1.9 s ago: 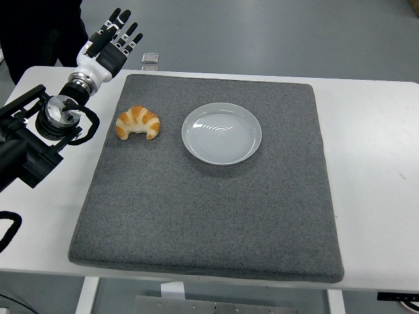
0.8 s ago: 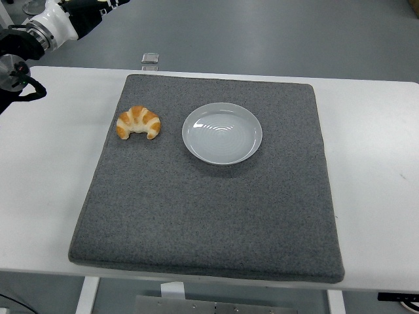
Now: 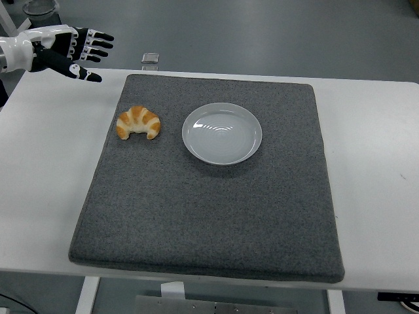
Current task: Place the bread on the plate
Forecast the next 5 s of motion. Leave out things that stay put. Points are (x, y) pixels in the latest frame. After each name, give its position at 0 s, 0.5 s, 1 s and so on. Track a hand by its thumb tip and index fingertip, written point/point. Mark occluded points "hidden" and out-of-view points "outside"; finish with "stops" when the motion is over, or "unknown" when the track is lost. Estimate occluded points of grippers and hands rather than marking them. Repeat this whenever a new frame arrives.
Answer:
black and white robot hand: (101, 80)/(114, 39) (126, 98)/(136, 63) (132, 112)/(143, 78) (133, 125)/(146, 92) (143, 129)/(156, 97) (140, 132)/(155, 100) (141, 135)/(156, 104) (146, 137)/(161, 110) (149, 135)/(162, 116) (148, 134)/(160, 119) (146, 127)/(158, 112)

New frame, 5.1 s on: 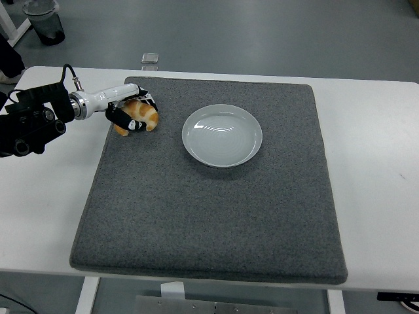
croissant: (136, 116) (139, 111) (147, 74) (163, 43) (201, 42) (238, 68) (243, 109) (229, 127) (222, 131) (223, 130) (225, 128)
black and white robot hand: (146, 126)/(158, 111) (149, 119)/(161, 105) (157, 83)/(169, 68) (174, 54)/(188, 37) (211, 55)/(228, 39) (247, 81)/(265, 67) (250, 119)/(268, 108) (235, 136)/(252, 126) (229, 139)/(245, 130) (228, 142)/(250, 125) (227, 148)/(263, 115)

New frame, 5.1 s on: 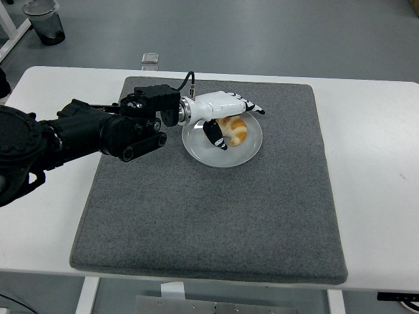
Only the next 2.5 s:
black and white robot hand: (227, 148)/(264, 113) (245, 128)/(279, 84) (249, 76)/(256, 23) (204, 18)/(192, 0) (140, 3)/(131, 7) (118, 8)/(110, 18)

